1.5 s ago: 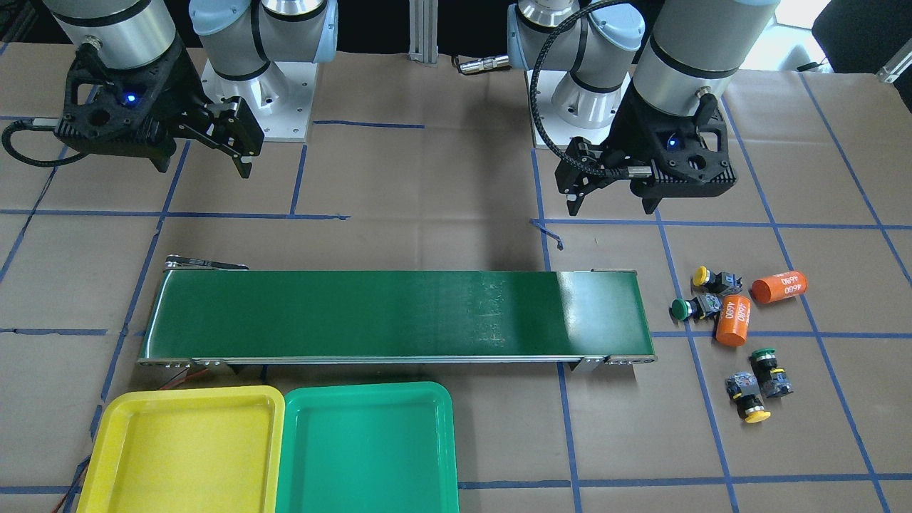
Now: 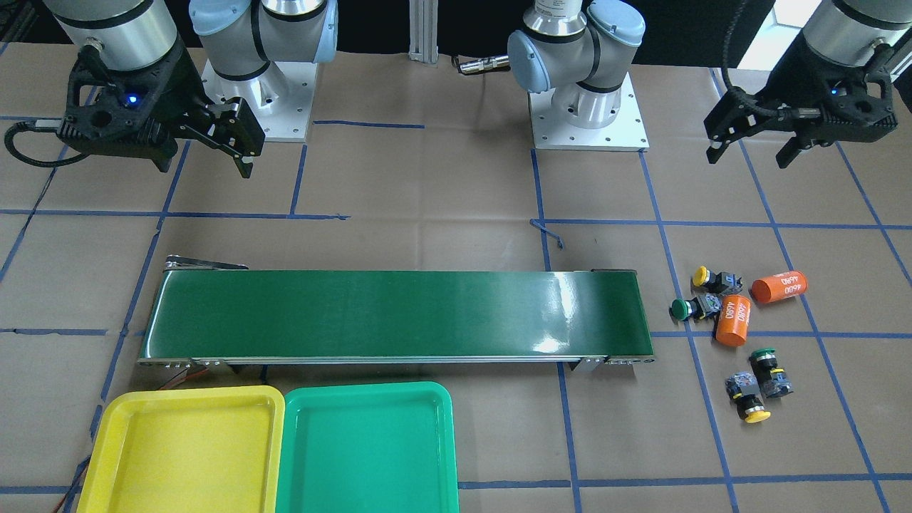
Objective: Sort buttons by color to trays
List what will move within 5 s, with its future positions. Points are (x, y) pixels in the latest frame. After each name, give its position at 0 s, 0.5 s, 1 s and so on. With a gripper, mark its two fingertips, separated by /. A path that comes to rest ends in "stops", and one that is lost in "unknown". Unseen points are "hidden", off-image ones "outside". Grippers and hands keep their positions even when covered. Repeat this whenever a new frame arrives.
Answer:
orange cylinder: (779, 286) (779, 286) (779, 286) (779, 286) (779, 286) (779, 286) (779, 286) (782, 288) (793, 297) (744, 302) (673, 305)
robot's left gripper: (776, 166)/(713, 161) (847, 154)/(790, 136) (866, 177)/(820, 146) (838, 225)/(801, 185) (827, 282)/(796, 240) (807, 296)/(779, 255) (797, 304)/(772, 263) (789, 310)/(772, 279) (804, 312)/(792, 289) (762, 320)/(754, 294) (663, 325)/(657, 298)

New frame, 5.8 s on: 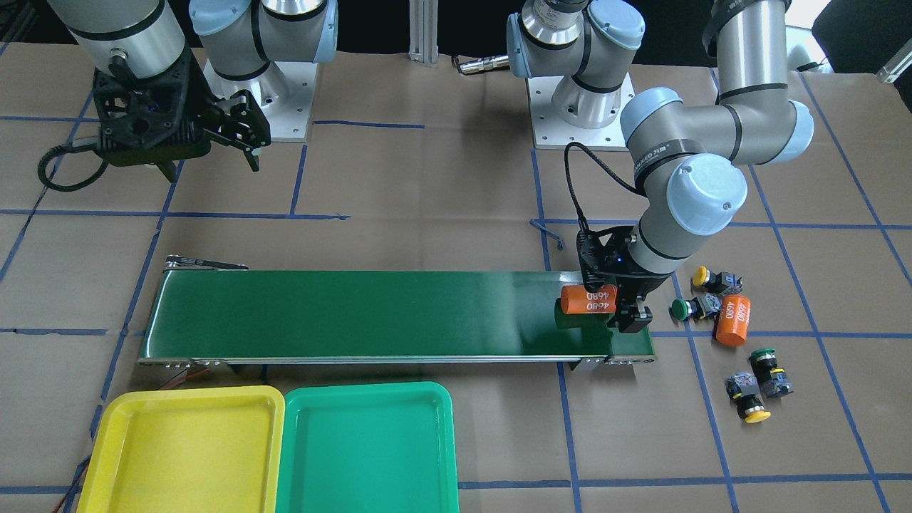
orange cylinder: (589, 299) (561, 300) (533, 301) (506, 302) (477, 302) (449, 302) (421, 302) (393, 302) (364, 302) (334, 302) (304, 302)
green push button: (695, 308) (695, 308) (695, 308) (695, 308) (698, 308) (692, 308) (652, 307) (612, 307) (580, 306) (558, 304) (531, 304)
robot's left gripper: (612, 321)/(603, 283) (678, 322)/(653, 275) (718, 307)/(695, 262) (696, 317)/(684, 272) (686, 325)/(679, 294) (688, 316)/(683, 299) (653, 306)/(648, 288) (598, 311)/(592, 293) (599, 326)/(587, 289) (679, 321)/(649, 274) (759, 324)/(713, 286)
robot's right gripper: (254, 167)/(179, 178) (279, 171)/(222, 209) (311, 176)/(285, 227) (309, 196)/(298, 248) (309, 192)/(300, 243) stops

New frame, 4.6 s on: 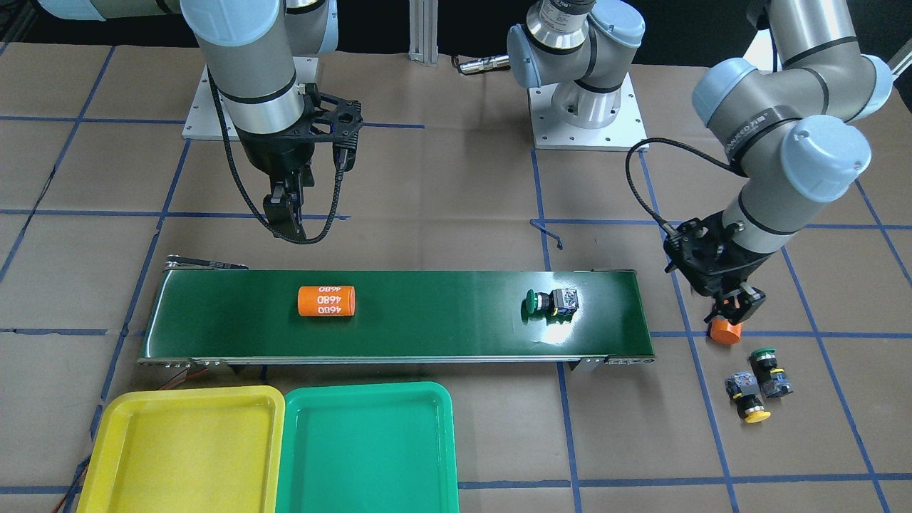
orange cylinder: (326, 302) (296, 301) (265, 301) (235, 301) (204, 300) (172, 300) (141, 305) (110, 311) (94, 310) (97, 302) (100, 293)
orange cylinder: (727, 316) (727, 316) (727, 316) (729, 318) (721, 312) (700, 302) (647, 301) (595, 300) (553, 299) (525, 299) (497, 299)
green push button: (551, 304) (524, 304) (496, 304) (467, 304) (438, 304) (409, 304) (384, 305) (360, 306) (349, 334) (354, 396) (359, 457)
robot's left gripper: (705, 319)/(669, 274) (771, 324)/(723, 288) (762, 327)/(717, 294) (744, 332)/(709, 304) (743, 325)/(721, 308) (701, 315)/(682, 292) (615, 313)/(607, 287) (579, 306)/(575, 280) (601, 317)/(593, 276) (693, 314)/(668, 273) (722, 300)/(701, 258)
robot's right gripper: (308, 188)/(299, 239) (308, 187)/(299, 238) (309, 191)/(300, 240) (326, 214)/(317, 264) (411, 257)/(407, 306) (420, 272)/(419, 321) (379, 277)/(376, 324) (359, 292)/(357, 315) (335, 317)/(333, 340) (346, 407)/(344, 434) (355, 412)/(351, 472)

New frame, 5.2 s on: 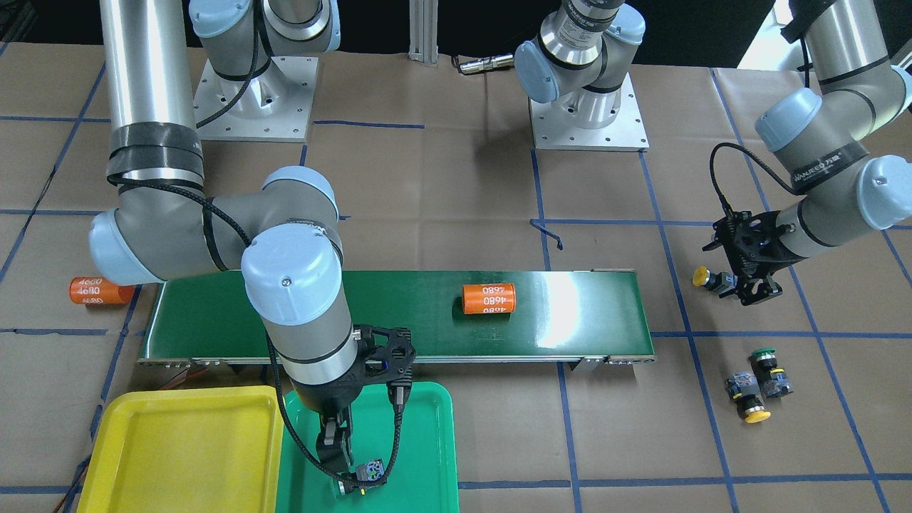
orange cylinder: (489, 299) (461, 299) (433, 299) (404, 299) (374, 299) (343, 299) (312, 299) (281, 299) (249, 298) (218, 298) (182, 302)
yellow push button: (717, 281) (717, 281) (717, 281) (718, 282) (719, 283) (687, 288) (651, 294) (618, 298) (586, 301) (554, 304) (525, 305)
robot's left gripper: (721, 294)/(705, 252) (724, 282)/(722, 241) (727, 285)/(729, 246) (723, 297)/(723, 259) (719, 296)/(719, 280) (730, 290)/(729, 273) (664, 301)/(662, 283) (612, 315)/(608, 297) (624, 329)/(614, 289) (705, 349)/(678, 298) (758, 384)/(711, 342)
robot's right gripper: (350, 397)/(346, 460) (322, 284)/(315, 347) (311, 211)/(307, 269) (314, 212)/(310, 267) stops

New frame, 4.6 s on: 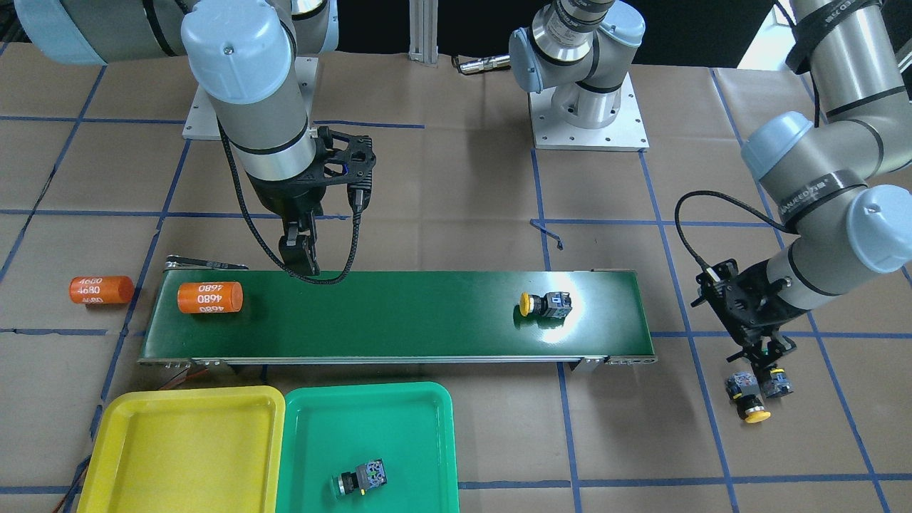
orange cylinder: (209, 298) (172, 304) (135, 310) (97, 316) (94, 316) (94, 316) (94, 316) (94, 316) hidden hidden hidden
yellow push button: (546, 305) (517, 305) (488, 305) (459, 305) (430, 305) (401, 305) (370, 311) (339, 318) (280, 356) (214, 403) (176, 441)
yellow push button: (747, 398) (747, 398) (747, 398) (747, 398) (750, 398) (753, 399) (699, 363) (635, 320) (596, 308) (565, 305) (535, 304)
robot's left gripper: (723, 355)/(691, 305) (764, 393)/(713, 356) (767, 406)/(712, 389) (770, 404)/(716, 390) (765, 400)/(717, 388) (755, 400)/(733, 394) (723, 360)/(699, 349) (643, 324)/(629, 304) (592, 310)/(590, 289) (598, 322)/(590, 276) (684, 332)/(652, 286)
robot's right gripper: (317, 216)/(313, 271) (319, 219)/(314, 273) (327, 228)/(321, 282) (353, 248)/(345, 301) (399, 263)/(392, 314) (409, 268)/(403, 318) (385, 284)/(382, 321) (350, 306)/(348, 326) (314, 318)/(310, 338) (225, 385)/(221, 408) (187, 426)/(179, 456)

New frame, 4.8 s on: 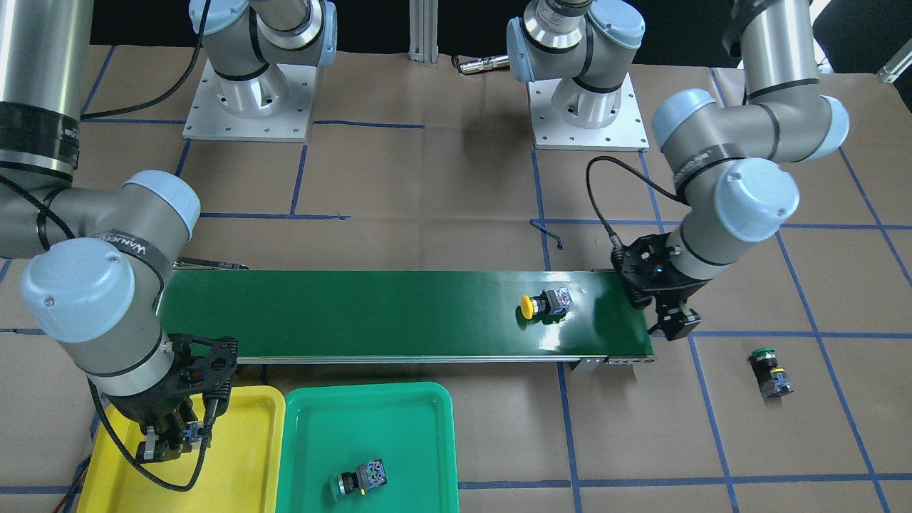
yellow push button: (174, 432) (179, 456) (185, 480) (187, 490) stops
yellow push button: (546, 304) (518, 304) (490, 304) (462, 304) (433, 304) (405, 304) (356, 320) (286, 353) (215, 386) (176, 416) (177, 432)
green push button: (771, 373) (771, 373) (771, 373) (771, 373) (773, 373) (783, 370) (754, 358) (687, 337) (620, 316) (572, 305) (546, 306)
robot's left gripper: (644, 328)/(623, 280) (744, 344)/(697, 305) (811, 373)/(754, 350) (815, 388)/(763, 371) (796, 392)/(750, 377) (784, 390)/(765, 384) (780, 373)/(761, 361) (673, 344)/(660, 326) (578, 315)/(575, 297) (563, 316)/(560, 289) (583, 308)/(559, 258)
robot's right gripper: (191, 422)/(186, 447) (186, 394)/(170, 451) (251, 313)/(236, 375) (344, 266)/(335, 323) (406, 256)/(402, 308) (408, 268)/(409, 316) (372, 301)/(371, 327) (333, 310)/(330, 332) (227, 357)/(221, 382) (166, 402)/(156, 436) (158, 377)/(129, 441)

